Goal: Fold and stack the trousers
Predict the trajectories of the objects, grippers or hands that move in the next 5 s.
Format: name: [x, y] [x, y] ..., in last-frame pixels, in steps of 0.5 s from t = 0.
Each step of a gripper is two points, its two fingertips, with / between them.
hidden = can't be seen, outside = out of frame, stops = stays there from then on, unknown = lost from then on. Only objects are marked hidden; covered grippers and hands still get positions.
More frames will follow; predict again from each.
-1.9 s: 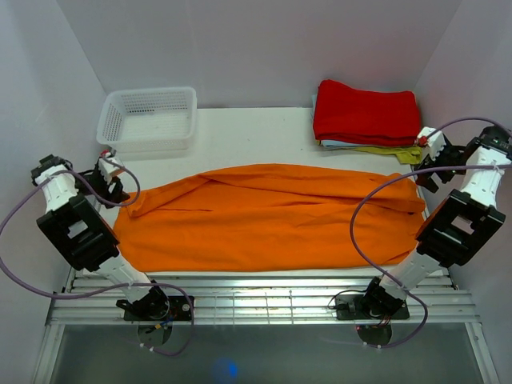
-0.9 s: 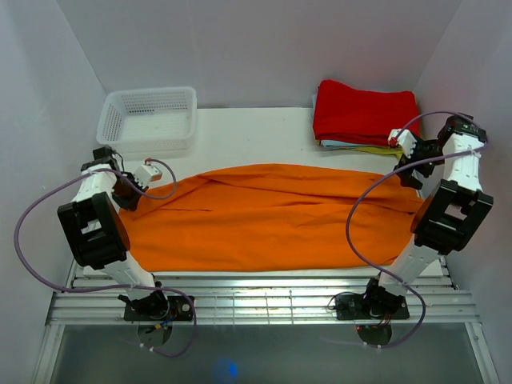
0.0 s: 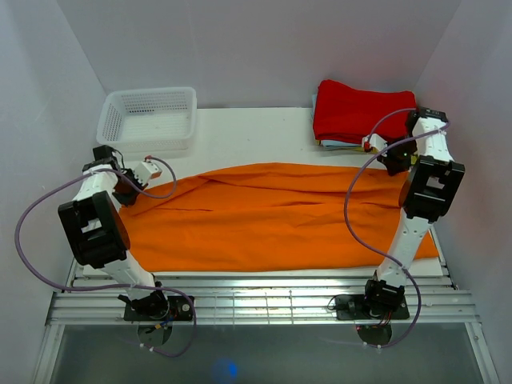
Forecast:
orange trousers: [274, 219] [272, 206] [274, 208] [272, 220] [265, 228] [265, 232] [267, 234] [267, 217] [265, 204] [265, 195] [267, 184]
robot's left gripper: [133, 202]/[133, 202] [116, 146]/[116, 146] [114, 154]/[114, 154] [96, 161]/[96, 161] [106, 227]/[106, 227] [95, 214]/[95, 214] [125, 263]/[125, 263] [127, 241]/[127, 241] [114, 204]/[114, 204] [109, 162]/[109, 162] [111, 122]/[111, 122]
robot's right gripper: [391, 175]/[391, 175] [402, 150]/[402, 150] [405, 149]/[405, 149] [413, 169]/[413, 169] [409, 222]/[409, 222] [414, 213]/[414, 213] [401, 254]/[401, 254] [399, 234]/[399, 234] [400, 206]/[400, 206] [403, 173]/[403, 173] [409, 152]/[409, 152]

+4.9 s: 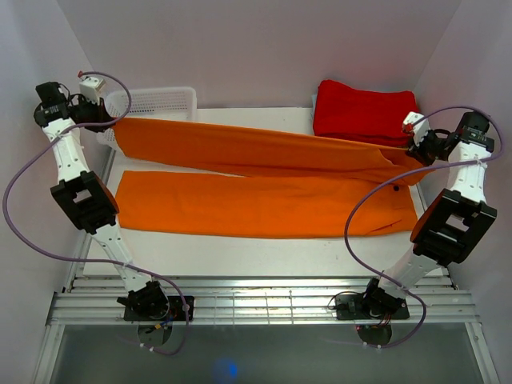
orange trousers: [267, 184] [267, 183] [267, 181] [265, 186] [263, 199] [261, 211] [268, 220] stops
robot's left gripper: [111, 123]/[111, 123] [110, 124]/[110, 124] [106, 115]/[106, 115] [95, 126]/[95, 126] [104, 192]/[104, 192] [103, 216]/[103, 216] [109, 228]/[109, 228] [85, 217]/[98, 236] [96, 206]/[109, 212] [117, 206]/[125, 204] [118, 206]/[126, 203]
robot's right gripper: [409, 153]/[409, 153] [412, 148]/[412, 148] [413, 143]/[413, 143] [417, 147]/[417, 147] [404, 200]/[404, 200] [398, 230]/[398, 230] [407, 237]/[407, 237] [424, 234]/[434, 211] [383, 202]/[391, 186] [360, 207]/[366, 202] [362, 209]/[369, 205]

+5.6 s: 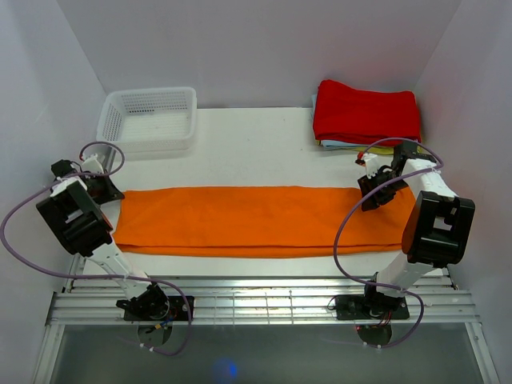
robot's left gripper: [123, 196]/[123, 196] [103, 182]/[115, 182] [149, 211]/[156, 223] [190, 234]/[193, 249] [202, 231]/[204, 246] [206, 239]/[207, 247] [207, 242]/[207, 250] [206, 242]/[207, 251] [207, 243]/[207, 251] [212, 237]/[212, 243] [227, 241]/[227, 249]
robot's right gripper: [362, 209]/[368, 206] [362, 209]/[368, 206] [334, 213]/[335, 208] [312, 243]/[311, 238] [308, 241]/[307, 235] [314, 249]/[313, 242] [316, 251]/[315, 244] [312, 246]/[311, 239] [314, 249]/[314, 242] [312, 245]/[311, 240] [301, 242]/[301, 238]

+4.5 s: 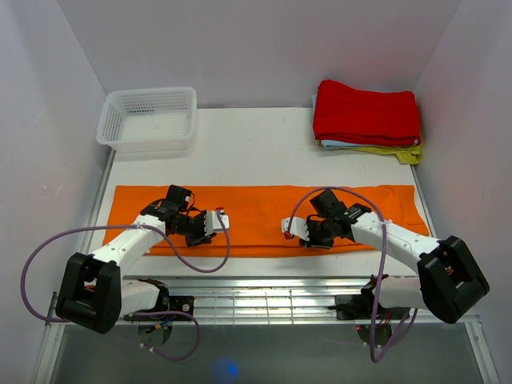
orange trousers: [266, 221] [266, 221] [266, 221] [266, 221] [266, 221] [266, 221] [264, 224] [262, 229] [261, 233] [262, 231] [274, 211]
robot's left gripper: [211, 237]/[212, 242] [226, 241]/[226, 248] [239, 241]/[240, 249] [246, 245]/[246, 249] [248, 238]/[249, 249] [249, 241]/[249, 246] [250, 239]/[250, 239] [246, 264]/[246, 264] [243, 255]/[242, 267] [192, 243]/[198, 248] [197, 194]/[204, 197]
robot's right gripper: [312, 246]/[311, 240] [301, 242]/[302, 237] [304, 236]/[304, 236] [313, 232]/[313, 232] [312, 231]/[312, 231] [313, 229]/[313, 229] [314, 228]/[314, 228] [316, 227]/[316, 227] [314, 233]/[314, 233] [316, 232]/[316, 232] [317, 215]/[318, 215]

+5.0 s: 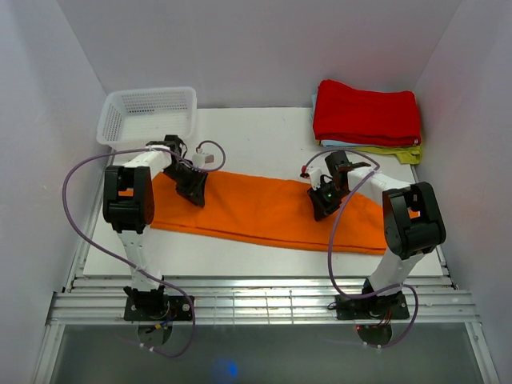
orange trousers: [274, 212] [272, 204] [273, 203] [274, 203] [275, 203] [245, 199] [241, 200] [250, 201] [259, 202] [267, 203] [268, 203]
robot's left gripper: [197, 203]/[203, 205] [138, 173]/[158, 174] [120, 184]/[136, 182] [129, 187]/[138, 186] [143, 185]/[143, 185] [96, 150]/[96, 150] [118, 193]/[118, 193] [110, 188]/[110, 188] [114, 197]/[129, 191] [113, 211]/[132, 203] [121, 208]/[141, 202]
robot's right gripper: [317, 219]/[317, 219] [318, 212]/[320, 209] [326, 214]/[328, 211] [330, 214]/[333, 208] [332, 216]/[339, 208] [334, 201]/[350, 187] [336, 207]/[351, 194] [354, 212]/[371, 201] [374, 215]/[390, 203] [371, 216]/[387, 204] [369, 215]/[385, 203]

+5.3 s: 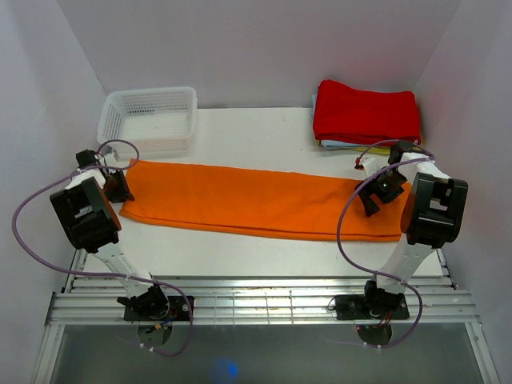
orange trousers: [268, 203] [266, 202] [287, 203] [301, 204] [311, 206] stops
robot's left gripper: [131, 201]/[134, 199] [128, 185]/[130, 184] [186, 176]/[188, 176] [246, 184]/[248, 184] [284, 204]/[285, 204] [292, 207]/[293, 207] [288, 206]/[307, 203] [229, 165]/[247, 163] [201, 206]/[213, 201] [216, 212]/[220, 206] [220, 206]/[223, 197]
robot's right gripper: [368, 215]/[384, 203] [359, 213]/[373, 202] [351, 202]/[366, 192] [358, 217]/[372, 211] [357, 219]/[370, 215] [357, 219]/[370, 215] [356, 219]/[370, 214] [337, 200]/[349, 195] [299, 207]/[307, 202] [304, 214]/[311, 210] [304, 214]/[311, 210]

